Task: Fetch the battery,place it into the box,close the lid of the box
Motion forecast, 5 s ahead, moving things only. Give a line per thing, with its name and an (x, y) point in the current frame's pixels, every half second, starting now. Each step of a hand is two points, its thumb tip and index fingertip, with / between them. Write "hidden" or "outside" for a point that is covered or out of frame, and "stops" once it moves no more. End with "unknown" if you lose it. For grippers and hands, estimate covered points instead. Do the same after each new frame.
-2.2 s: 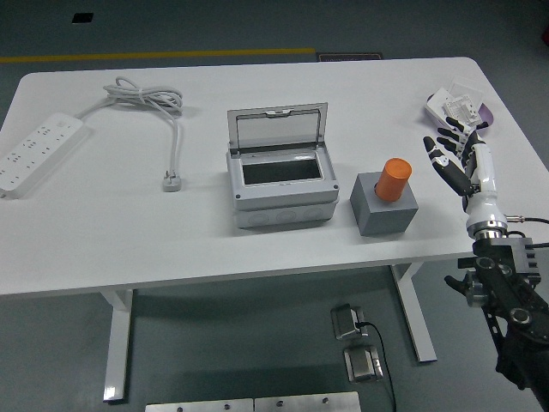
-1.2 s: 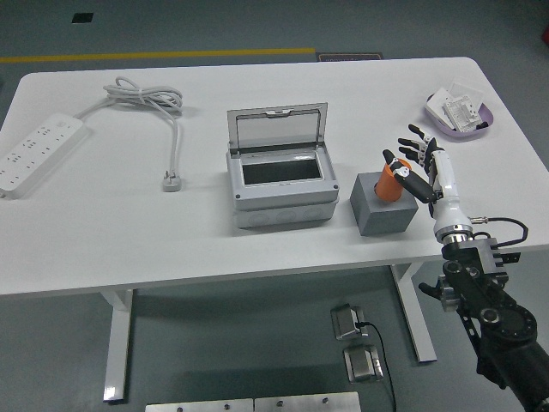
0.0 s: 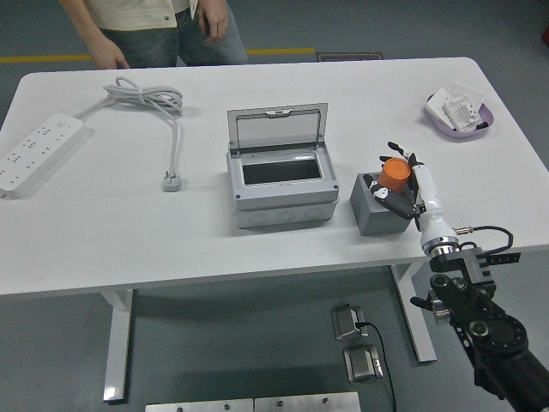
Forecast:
orange cylindrical battery: (392, 180) (395, 179) (397, 178) (379, 160) (341, 140) (295, 158) (288, 156) (291, 155) (290, 155) (289, 156) (289, 167)
white and black robot hand: (366, 177)/(389, 144) (382, 172)/(390, 147) (384, 167)/(385, 148) (360, 148)/(356, 135) (317, 135)/(311, 123) (281, 163)/(273, 146) (276, 161)/(267, 145) (281, 159)/(270, 144) (277, 158)/(267, 142) (272, 157)/(263, 143) (272, 171)/(264, 149)
human hand on the left: (127, 67)/(120, 73) (119, 67)/(112, 70) (168, 60)/(161, 66) (177, 59)/(167, 63) (191, 61)/(183, 67) (250, 69)/(247, 83) (280, 119)/(269, 136) (283, 117)/(271, 136) (282, 117)/(270, 136) (283, 118)/(271, 136) (284, 123)/(271, 137)
human hand on the right: (203, 32)/(211, 41) (265, 58)/(274, 62) outside outside outside outside outside outside outside outside outside

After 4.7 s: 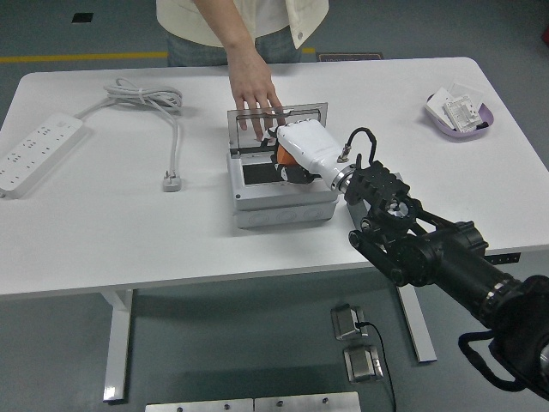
orange cylindrical battery: (289, 158) (288, 173) hidden hidden hidden hidden hidden hidden hidden hidden hidden
transparent hinged box lid: (278, 128) (278, 128) (278, 128) (278, 128) (278, 128) (278, 128) (278, 130) (279, 141) (282, 167) stops
white and black robot hand: (274, 158)/(262, 144) (270, 179)/(265, 152) (249, 178)/(260, 140) (238, 151)/(256, 112) (269, 89)/(286, 52) (289, 126)/(305, 94) (278, 135)/(293, 100) (270, 161)/(283, 124) (264, 179)/(276, 142) (284, 167)/(300, 133) (322, 142)/(341, 116)
human hand on the left: (283, 118)/(271, 136) (284, 125)/(270, 137) (284, 122)/(270, 139) (283, 128)/(270, 140) (283, 128)/(270, 140) (280, 128)/(269, 140) (279, 128)/(269, 140) (278, 127)/(270, 138) (277, 127)/(270, 140) (221, 78)/(212, 90) (136, 20)/(129, 26)
human hand on the right: outside outside outside outside outside outside (299, 54)/(307, 57) (297, 58)/(305, 63) (280, 53)/(287, 56) (270, 59)/(278, 64) (227, 62)/(232, 68)

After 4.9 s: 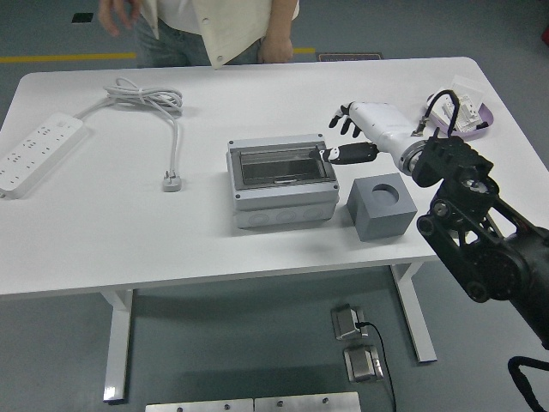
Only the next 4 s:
white and black robot hand: (310, 154)/(330, 125) (369, 92)/(383, 77) (422, 77)/(418, 67) (462, 77)/(447, 74) (463, 87)/(447, 84) (462, 100)/(447, 99) (456, 102)/(441, 102) (455, 101)/(441, 101) (447, 90)/(434, 90)
human hand on the right: (261, 63)/(269, 69) (93, 58)/(84, 65) outside outside outside outside outside outside outside

